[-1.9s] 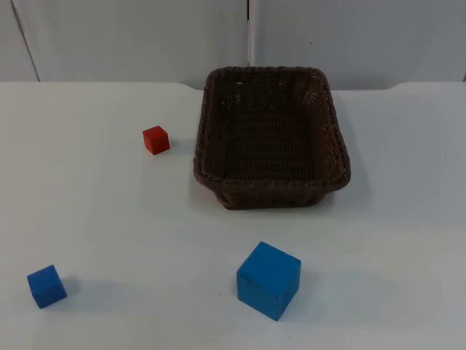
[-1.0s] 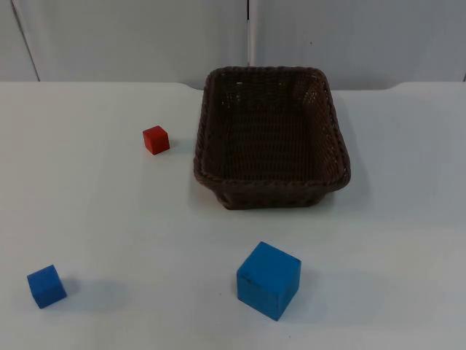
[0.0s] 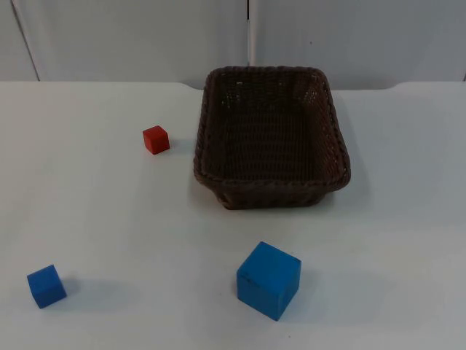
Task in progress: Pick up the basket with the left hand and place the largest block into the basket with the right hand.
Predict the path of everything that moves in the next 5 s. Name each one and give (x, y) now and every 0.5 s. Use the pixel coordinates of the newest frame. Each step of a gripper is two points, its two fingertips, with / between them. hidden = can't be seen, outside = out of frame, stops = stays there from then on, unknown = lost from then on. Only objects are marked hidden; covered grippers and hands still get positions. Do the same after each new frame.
dark brown wicker basket: (272, 136) (272, 136) (272, 136) (272, 136) (272, 136) (272, 136) (272, 136) (282, 137) (300, 91) (279, 79) (258, 67)
left black gripper: outside (0, 31)/(67, 21) (75, 62)/(149, 56) (140, 92)/(210, 84) (178, 124)/(241, 114) (187, 125)/(248, 112) (204, 156)/(260, 142) (225, 151)/(237, 151) (240, 111)/(252, 110) (217, 96)/(230, 95) (193, 80)/(207, 80)

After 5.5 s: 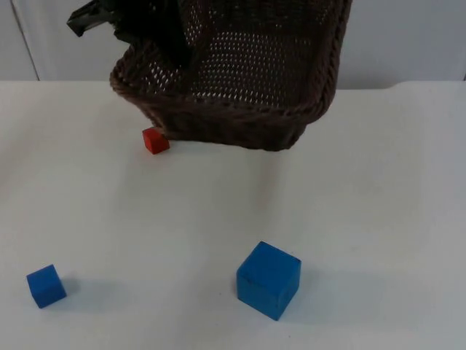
dark brown wicker basket: (237, 55) (155, 120) (97, 176) (83, 206) (81, 214) (80, 217) (75, 196) (71, 187) (74, 199) (76, 206) (76, 206)
left black gripper: (170, 65)/(185, 65) (83, 134)/(98, 132) (18, 193)/(31, 190) (0, 222)/(10, 219) (0, 227)/(10, 224) (0, 230)/(9, 226) outside outside (0, 214)/(4, 209) stops

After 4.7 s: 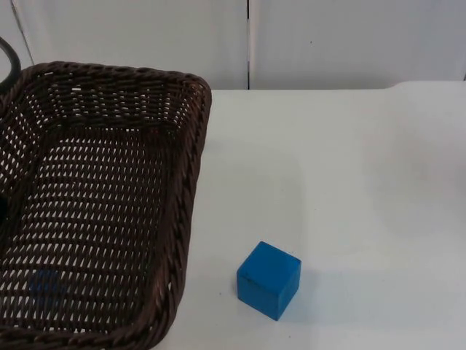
large blue block: (269, 281) (269, 281) (269, 281) (269, 281) (269, 281) (268, 281) (267, 281) (270, 278) (295, 249) (320, 192) (337, 124)
right black gripper: outside outside (249, 279)/(290, 211) (253, 284)/(294, 219) (260, 294)/(300, 232) (263, 303)/(297, 246) (264, 312)/(292, 262) (270, 314)/(295, 264) (297, 288)/(324, 234) (319, 236)/(354, 176) (332, 174)/(378, 107)

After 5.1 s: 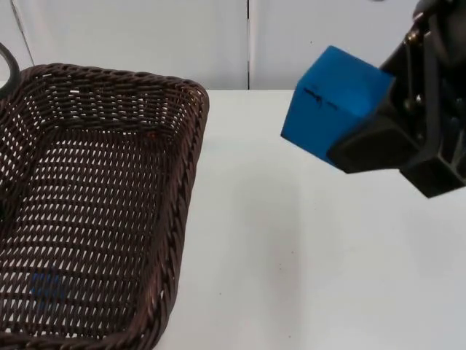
dark brown wicker basket: (73, 209) (73, 209) (73, 209) (73, 209) (73, 210) (74, 211) (74, 211) (80, 207) (98, 203) (144, 203) (183, 207)
large blue block: (341, 111) (323, 74) (270, 36) (144, 92) (126, 157) (131, 182) (131, 181) (137, 177) (151, 172) (187, 173) (216, 179)
left black gripper: (0, 217)/(1, 212) (0, 217)/(1, 212) (0, 217)/(1, 212) (0, 217)/(1, 212) (0, 218)/(1, 213) (0, 218)/(1, 214) (0, 218)/(1, 214) (0, 217)/(7, 213) (10, 218)/(25, 213) (63, 222)/(78, 218) (106, 230)/(128, 221)
right black gripper: (335, 162)/(383, 93) (312, 124)/(361, 57) (259, 85)/(302, 24) (146, 139)/(176, 79) (117, 178)/(151, 107) (160, 130)/(191, 63) (253, 93)/(289, 29) (305, 87)/(351, 25) (319, 75)/(369, 20) (316, 72)/(367, 18) (314, 70)/(366, 16)

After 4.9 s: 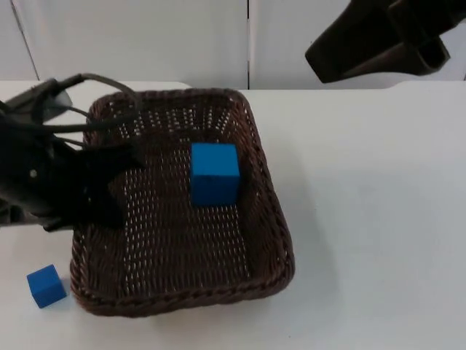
dark brown wicker basket: (181, 203) (192, 226) (204, 233) (217, 231) stops
large blue block: (215, 174) (219, 196) (226, 203) (236, 201) stops
left black gripper: (105, 226)/(120, 222) (111, 246)/(158, 219) (121, 248)/(179, 213) (133, 236)/(189, 205) (113, 201)/(178, 179) (89, 157)/(162, 142) (49, 97)/(120, 83) (0, 44)/(67, 26) outside outside outside
right black gripper: (314, 70)/(366, 16) (314, 71)/(366, 17) (315, 72)/(366, 18) (315, 73)/(367, 19) (311, 65)/(363, 11) (318, 43)/(371, 3) (373, 28)/(416, 0) (441, 31)/(465, 0) outside outside outside

